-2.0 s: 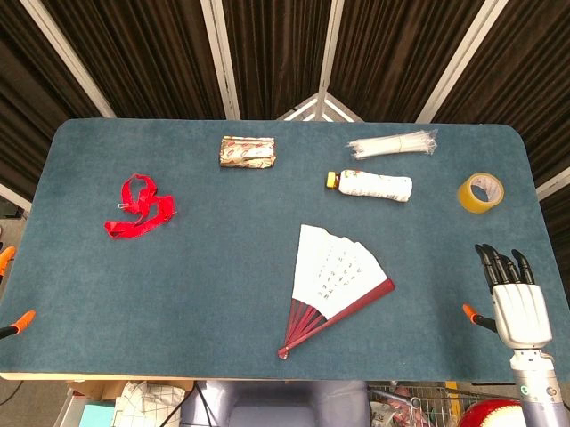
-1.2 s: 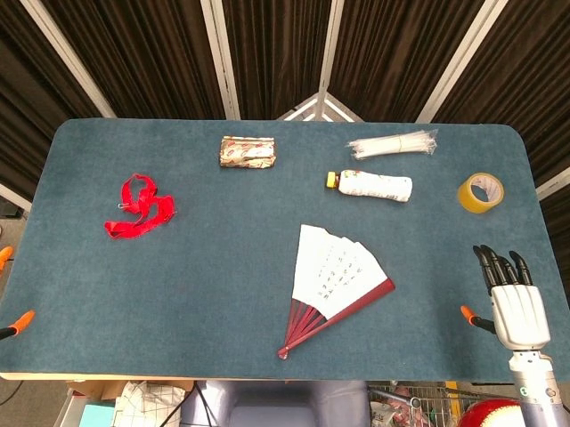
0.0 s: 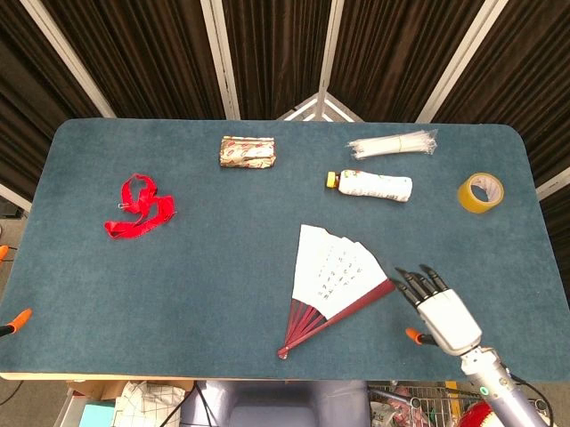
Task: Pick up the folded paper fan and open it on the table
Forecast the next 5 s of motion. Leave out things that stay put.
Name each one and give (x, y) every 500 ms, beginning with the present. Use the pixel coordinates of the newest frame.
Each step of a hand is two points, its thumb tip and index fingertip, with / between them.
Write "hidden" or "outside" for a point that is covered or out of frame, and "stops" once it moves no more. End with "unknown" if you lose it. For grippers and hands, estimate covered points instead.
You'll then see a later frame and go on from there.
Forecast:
folding paper fan: (331, 280) (331, 280) (331, 280) (331, 280) (331, 280) (331, 280) (331, 280) (332, 281) (335, 282) (345, 281) (354, 271)
right robot hand: (407, 330)/(390, 279) (387, 344)/(362, 299) (370, 340)/(351, 302) (359, 338)/(342, 305) (351, 336)/(334, 306) (341, 333)/(327, 305) (334, 331)/(322, 308) (327, 329)/(322, 315) (325, 330)/(322, 318) (331, 326)/(330, 316) (344, 307)/(343, 299)

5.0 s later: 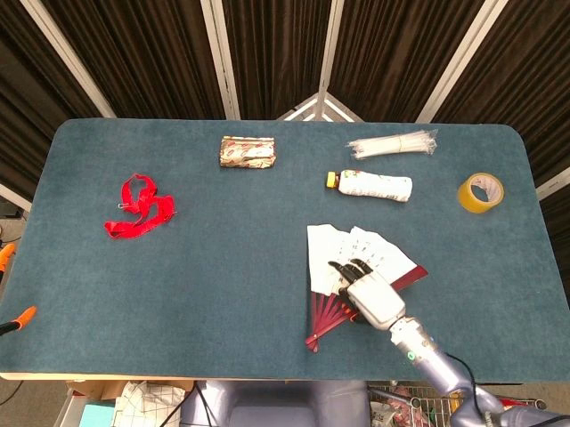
folding paper fan: (354, 271) (367, 245) (366, 201) (314, 226) (253, 256) (232, 264) (235, 252) (227, 261) (218, 270) (216, 270) (224, 266)
left robot hand: (35, 307)/(13, 245) (39, 308)/(20, 245) (49, 305)/(30, 243) (65, 300)/(46, 238) (100, 291)/(84, 228) (125, 282)/(116, 221) (143, 277)/(138, 223) (164, 276)/(162, 227) (188, 282)/(190, 239) (199, 275)/(204, 254) (201, 271)/(199, 259)
right robot hand: (344, 307)/(343, 299) (356, 252)/(362, 248) (355, 210)/(366, 209) (303, 231)/(313, 228) (254, 263)/(264, 259) (234, 273)/(244, 268) (237, 264)/(247, 260) (229, 273)/(240, 268) (222, 281)/(233, 277) (220, 283)/(232, 278) (227, 281)/(239, 277)

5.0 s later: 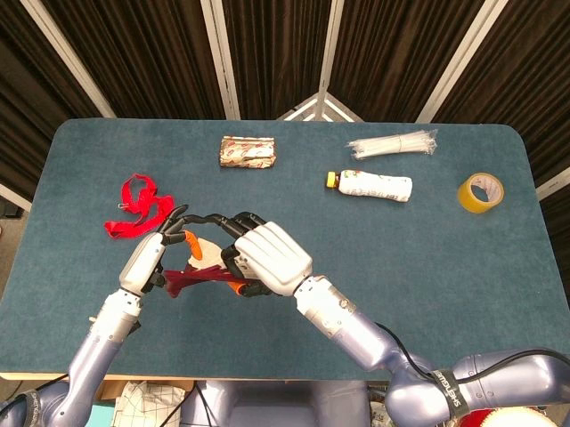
folding paper fan: (224, 266) (235, 262) (250, 249) (263, 240) (267, 229) (274, 221) (276, 221) (281, 222) (285, 227) (289, 215) (294, 207)
left robot hand: (201, 271)/(199, 259) (195, 268)/(190, 257) (188, 263)/(186, 252) (191, 261)/(188, 251) (195, 256)/(192, 246) (199, 257)/(197, 247) (212, 262)/(209, 254) (216, 262)/(214, 255) (214, 259)/(214, 250) (206, 256)/(205, 247) (204, 255)/(204, 244)
right robot hand: (227, 281)/(239, 277) (245, 275)/(256, 271) (279, 260)/(290, 255) (313, 254)/(320, 247) (330, 249)/(335, 242) (337, 243)/(340, 234) (338, 240)/(339, 231) (343, 240)/(344, 231) (331, 249)/(331, 238) (341, 243)/(341, 232) (351, 238)/(351, 227)

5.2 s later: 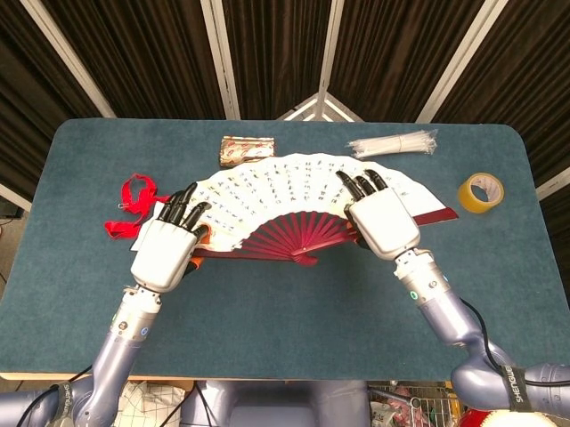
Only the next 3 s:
folding paper fan: (297, 205) (308, 212) (319, 228) (340, 233) (335, 240) stops
left robot hand: (205, 254)/(205, 244) (222, 253)/(222, 243) (243, 255)/(246, 241) (238, 268)/(262, 218) (213, 265)/(237, 213) (131, 263)/(144, 205) (56, 265)/(53, 205)
right robot hand: (354, 236)/(354, 225) (361, 238)/(361, 228) (370, 246)/(369, 235) (385, 271)/(357, 214) (412, 262)/(396, 213) (458, 259)/(451, 196) (522, 262)/(533, 197)

